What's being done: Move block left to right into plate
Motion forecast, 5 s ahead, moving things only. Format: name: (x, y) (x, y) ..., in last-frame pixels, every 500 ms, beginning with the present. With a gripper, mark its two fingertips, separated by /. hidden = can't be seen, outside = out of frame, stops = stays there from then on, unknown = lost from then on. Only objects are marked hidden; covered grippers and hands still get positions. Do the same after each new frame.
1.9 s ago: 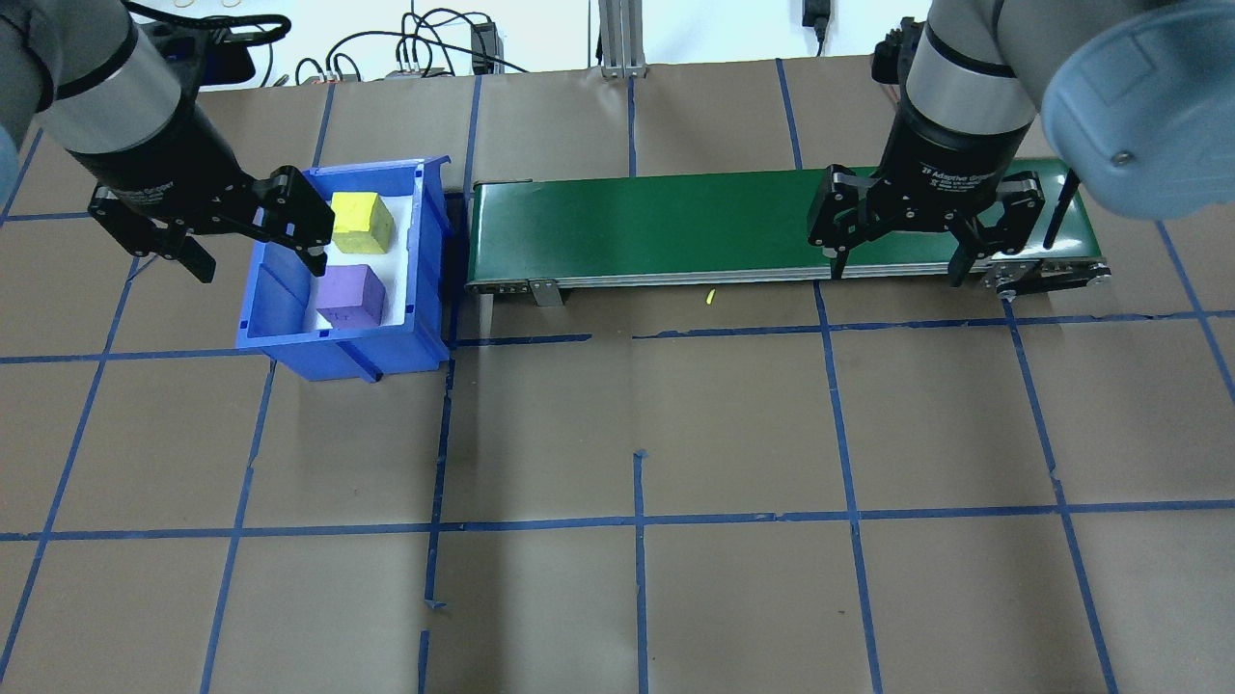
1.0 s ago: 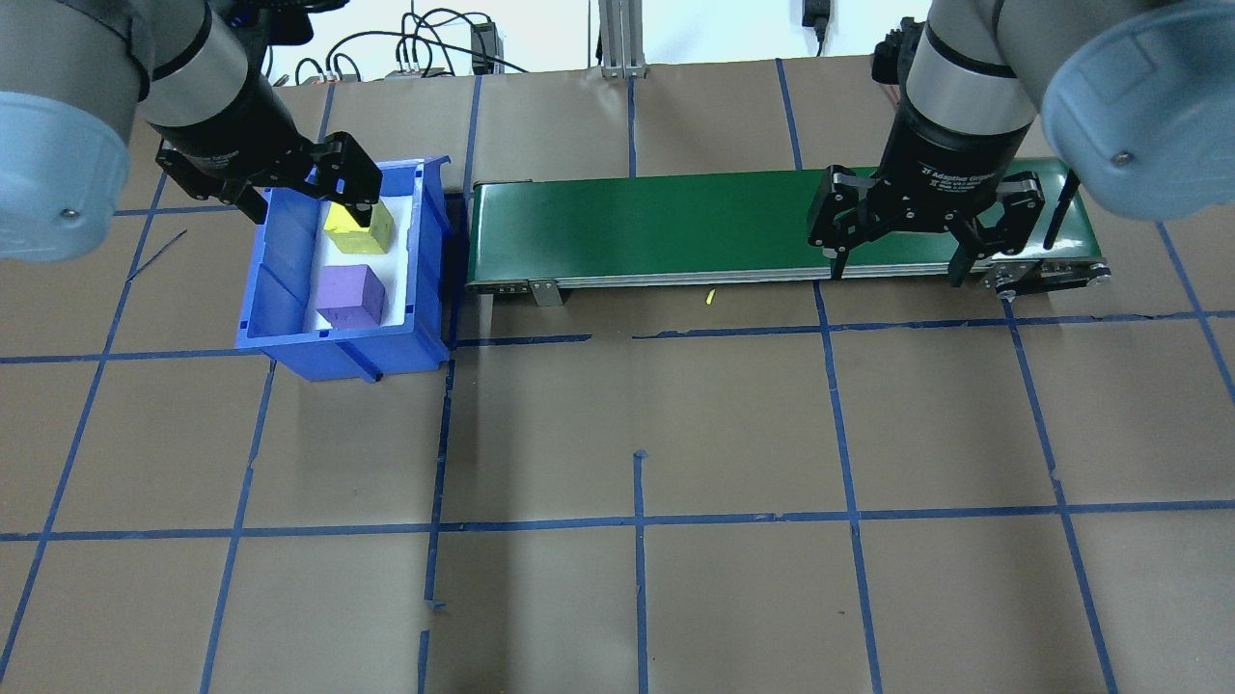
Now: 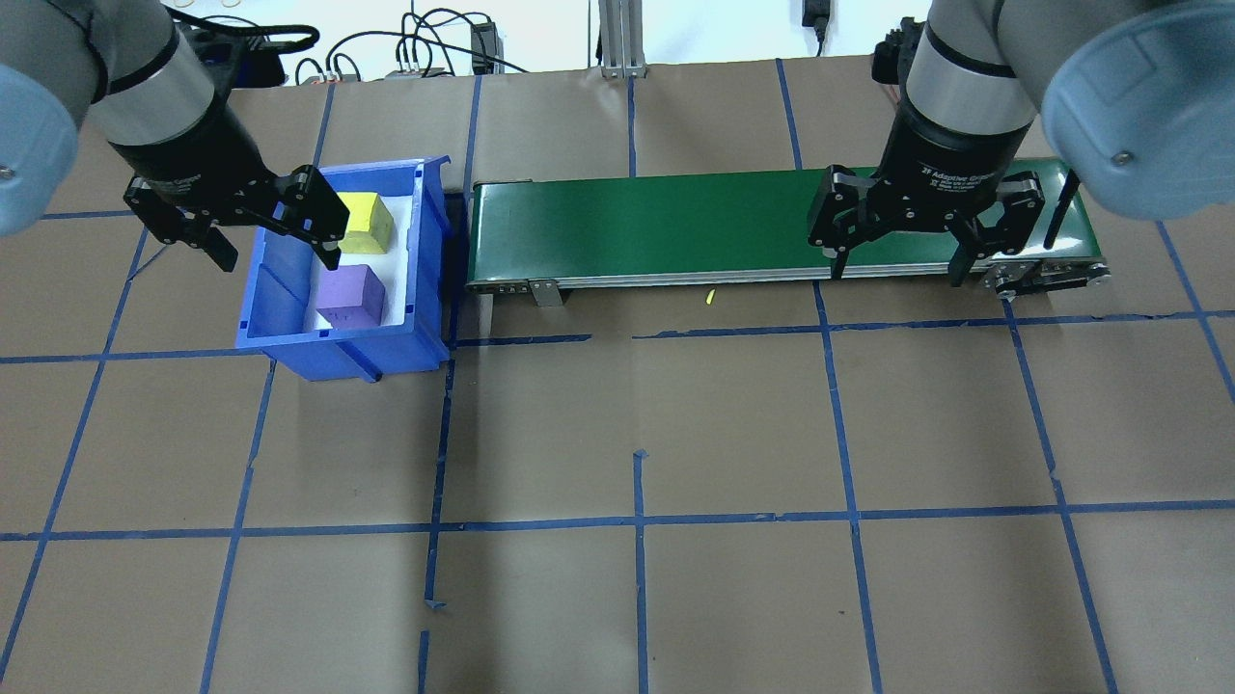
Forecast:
purple block: (349, 295) (349, 295) (349, 295) (349, 295) (349, 295) (349, 295) (349, 295) (349, 295) (347, 290) (324, 237) (364, 182)
robot's left gripper: (229, 260)/(325, 258) (221, 227)/(312, 224) (236, 271)/(325, 271) (251, 264)/(337, 264) (273, 256)/(353, 255) (274, 261)/(350, 259) (293, 265)/(366, 264) (312, 275)/(374, 275) (350, 311)/(360, 311) (326, 253)/(334, 253) (362, 185)/(371, 186)

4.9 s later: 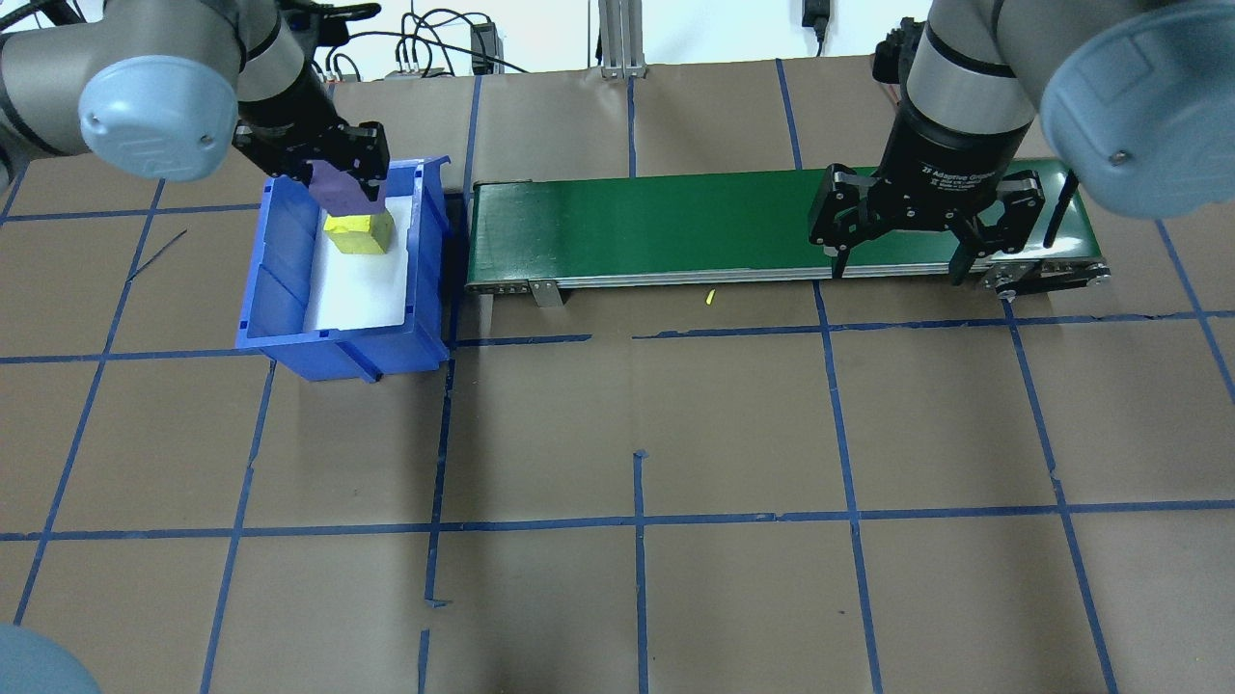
purple block: (345, 183) (450, 175) (497, 187) (506, 205) (525, 209) (548, 208) (571, 206) (596, 206) (628, 204) (654, 204) (679, 203)
yellow block: (359, 222) (359, 222) (359, 222) (359, 222) (359, 222) (359, 222) (359, 222) (359, 222) (358, 220) (353, 204) (383, 187)
robot's left gripper: (342, 197)/(351, 197) (462, 174)/(474, 176) (490, 190)/(521, 195) (477, 209)/(543, 218) (469, 178)/(540, 189) (379, 139)/(453, 145) (312, 165)/(382, 169) (322, 209)/(387, 213) (356, 222)/(378, 223) (349, 202)/(368, 202) (365, 183)/(388, 181)
robot's right gripper: (840, 268)/(950, 275) (840, 263)/(951, 270) (837, 262)/(948, 269) (834, 264)/(945, 271) (833, 264)/(944, 271) (831, 264)/(941, 271) (803, 222)/(902, 229) (755, 185)/(837, 195) (742, 154)/(816, 171) (727, 172)/(796, 200) (720, 179)/(787, 209)

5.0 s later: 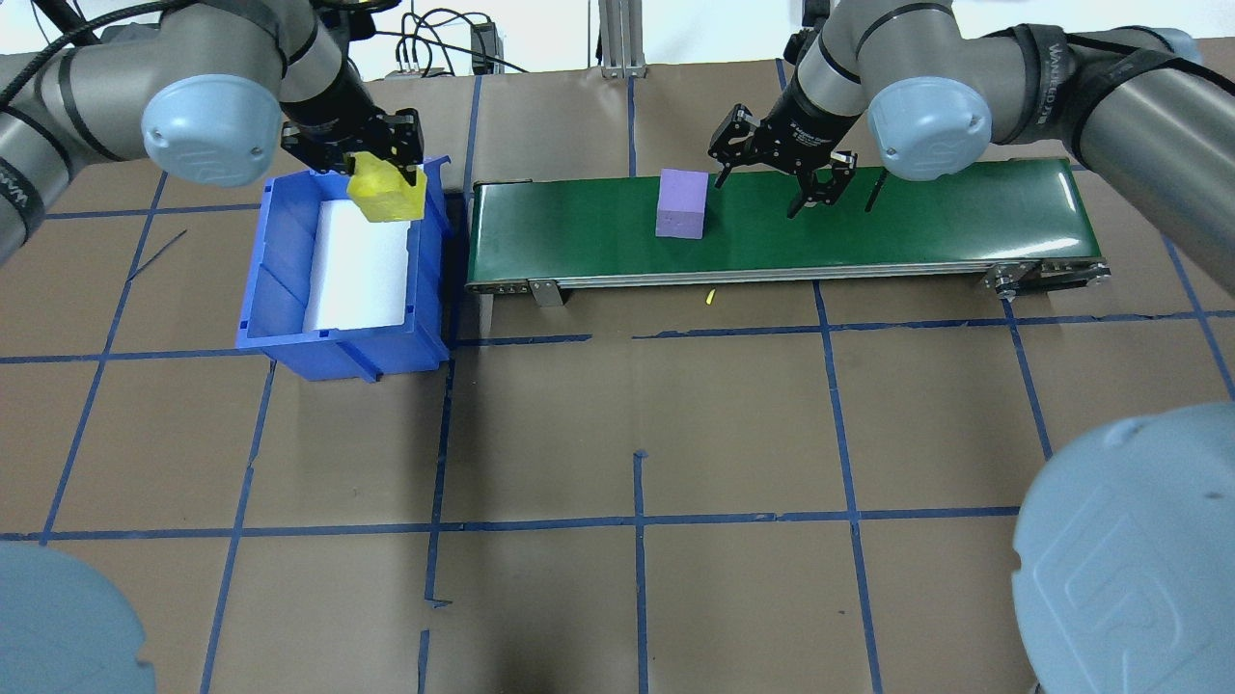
purple block: (681, 202) (705, 202) (731, 201) (753, 200) (843, 188) (1010, 195) hidden hidden hidden hidden hidden
yellow block: (386, 185) (484, 201) (506, 206) (515, 211) (540, 209) (562, 207) (587, 206) (617, 205) (642, 204) (668, 203) (696, 202)
robot's left gripper: (375, 182)/(397, 180) (482, 197)/(509, 196) (496, 195)/(537, 194) (489, 205)/(550, 201) (464, 180)/(535, 175) (303, 184)/(390, 178) (228, 212)/(327, 205) (271, 228)/(369, 222) (266, 225)/(364, 222) (265, 223)/(364, 221) (278, 220)/(376, 218)
robot's right gripper: (720, 180)/(787, 209) (720, 182)/(788, 208) (717, 176)/(784, 197) (742, 194)/(773, 201) (801, 184)/(831, 186) (1051, 203)/(1087, 195) outside outside outside outside (984, 190)/(1060, 184)

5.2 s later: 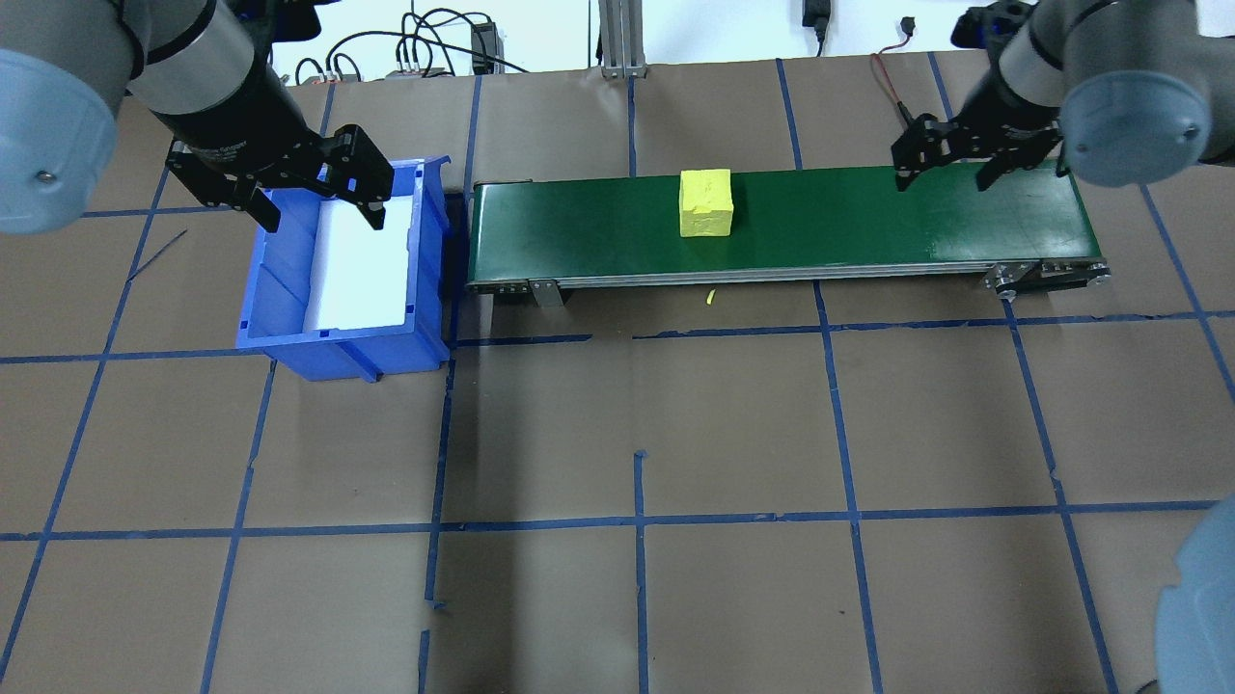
yellow block: (706, 202) (733, 201) (758, 199) (783, 199) (807, 199) (874, 196) (1023, 187) (1164, 220) hidden hidden hidden
robot's left gripper: (278, 221)/(376, 219) (262, 219)/(362, 216) (262, 220)/(362, 218) (260, 221)/(360, 220) (262, 225)/(363, 224) (253, 225)/(355, 227) (252, 225)/(354, 227) (250, 224)/(352, 226) (249, 222)/(352, 224) (258, 219)/(360, 221) (260, 220)/(362, 221)
robot's right gripper: (903, 182)/(979, 183) (814, 167)/(883, 182) (803, 164)/(869, 180) (794, 169)/(858, 187) (796, 181)/(848, 193) (815, 203)/(835, 206) (964, 183)/(986, 178) outside outside outside outside

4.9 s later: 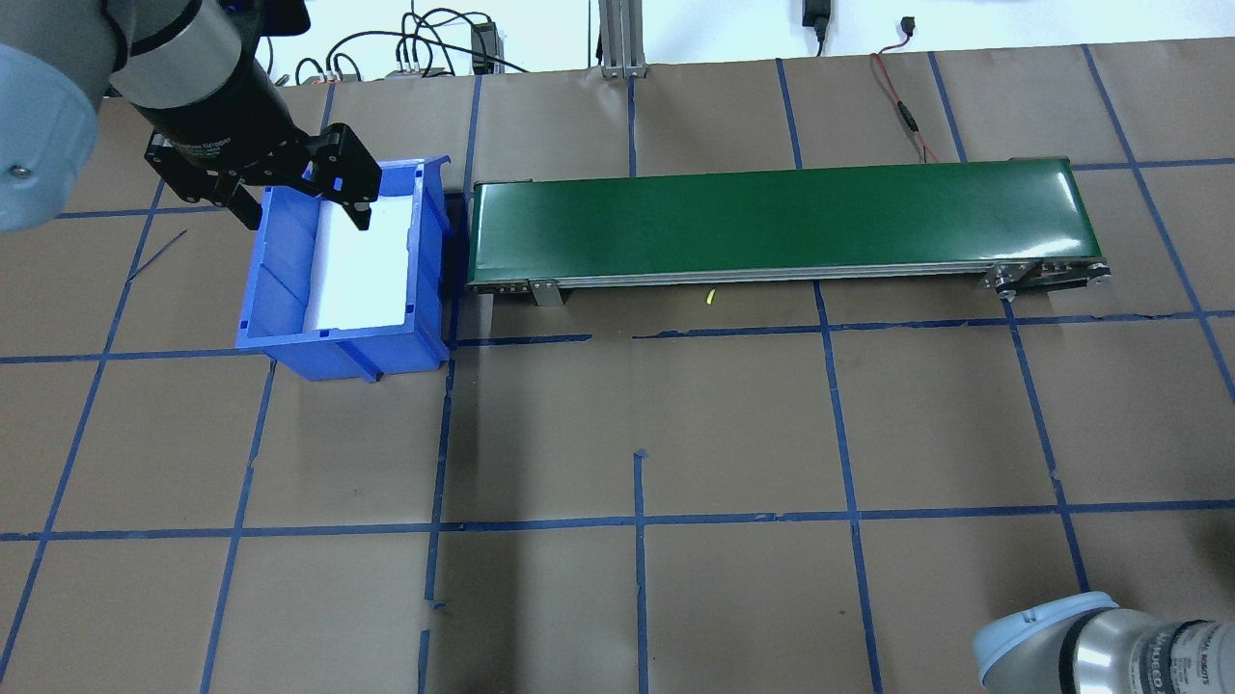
robot's left gripper: (260, 219)/(362, 221) (255, 216)/(357, 216) (256, 216)/(358, 217) (257, 218)/(359, 218) (257, 216)/(359, 216) (263, 219)/(363, 220) (295, 234)/(394, 239) stops
robot's right gripper: outside outside (1066, 245)/(1156, 234) (873, 183)/(980, 178) (797, 238)/(898, 230) (819, 237)/(922, 226) (833, 232)/(936, 216) (856, 220)/(955, 201) (842, 227)/(940, 210) stops

